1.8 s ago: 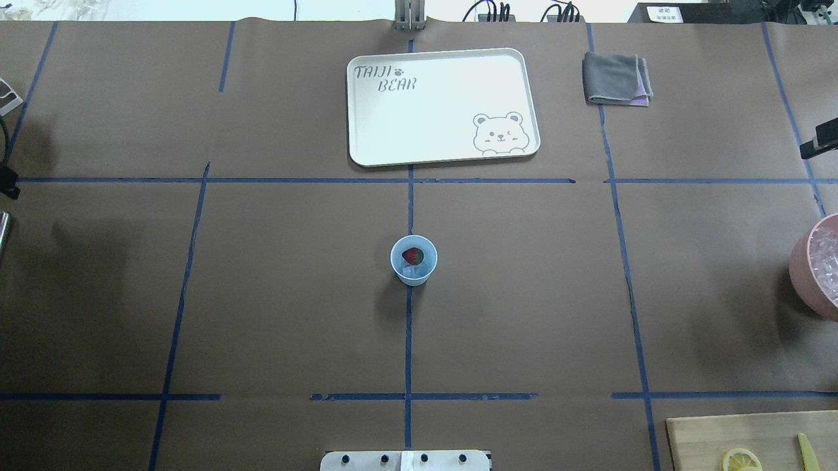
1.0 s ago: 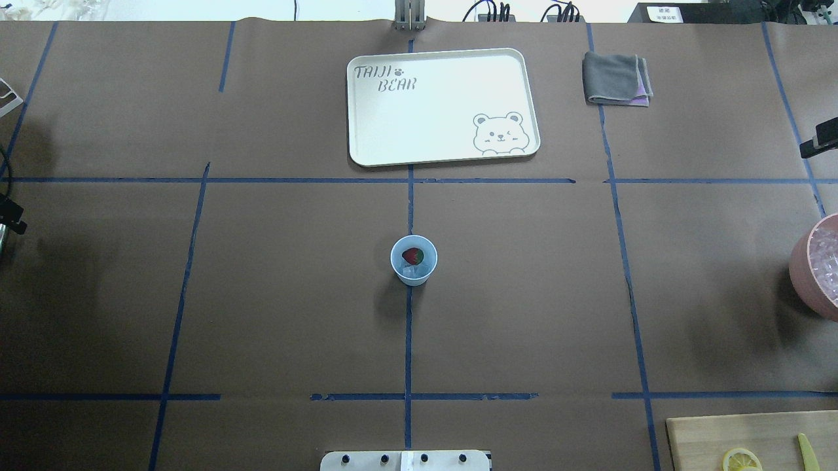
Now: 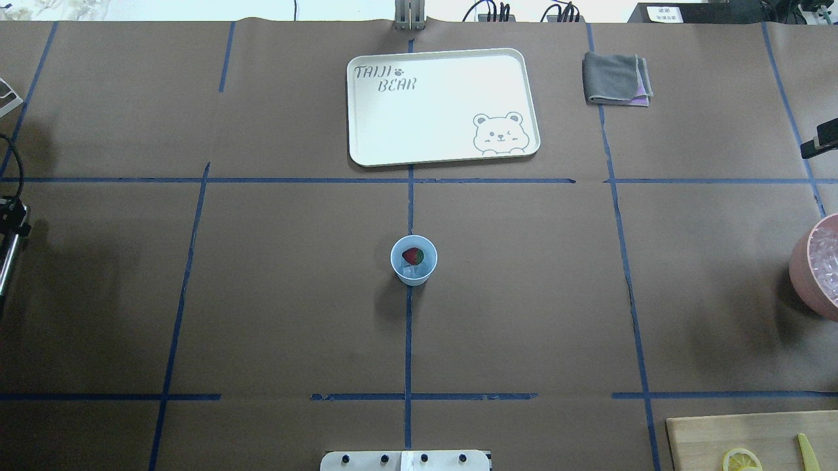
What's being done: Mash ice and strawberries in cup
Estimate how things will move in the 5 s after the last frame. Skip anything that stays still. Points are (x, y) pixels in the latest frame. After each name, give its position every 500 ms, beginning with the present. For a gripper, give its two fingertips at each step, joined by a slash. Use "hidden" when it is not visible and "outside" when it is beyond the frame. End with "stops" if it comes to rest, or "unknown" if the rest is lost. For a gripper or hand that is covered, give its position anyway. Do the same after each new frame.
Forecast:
steel muddler with black tip: (10, 258) (130, 230) (249, 202) (368, 175) (399, 183) (422, 195) (435, 207) (432, 220) (427, 233) (429, 235) (436, 196)
robot's left gripper: (19, 234)/(33, 234) (95, 185)/(107, 188) (258, 142)/(269, 150) (383, 139)/(397, 151) (424, 151)/(439, 163) (441, 167)/(455, 179) (444, 177)/(458, 190) (438, 194)/(451, 206) (433, 210)/(446, 222) (435, 212)/(448, 224) (442, 168)/(457, 180)
robot's right gripper: (804, 154)/outside (805, 151)/outside (811, 146)/outside (831, 149)/outside stops

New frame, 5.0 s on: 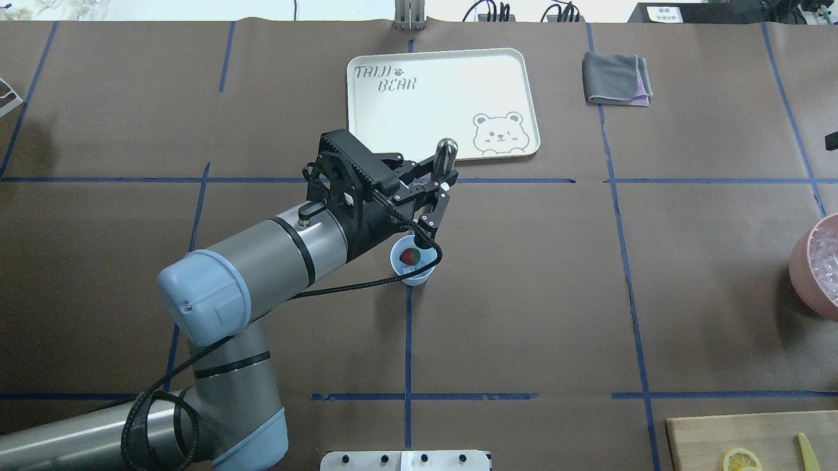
steel muddler with black tip: (436, 194) (382, 176) (278, 180) (121, 222) (38, 248) (5, 250) hidden hidden (3, 245) stops
robot's left gripper: (440, 163)/(455, 176) (376, 122)/(393, 133) (264, 147)/(280, 152) (116, 191)/(131, 192) (44, 227)/(60, 227) (7, 231)/(23, 232) outside/(15, 239) outside/(14, 242) outside/(19, 243) outside/(22, 209) outside
robot's right gripper: (828, 145)/outside (829, 148)/outside (830, 149)/outside (830, 151)/outside (830, 150)/outside (830, 149)/outside (830, 149)/outside (829, 149)/outside (829, 148)/outside (835, 146)/outside outside

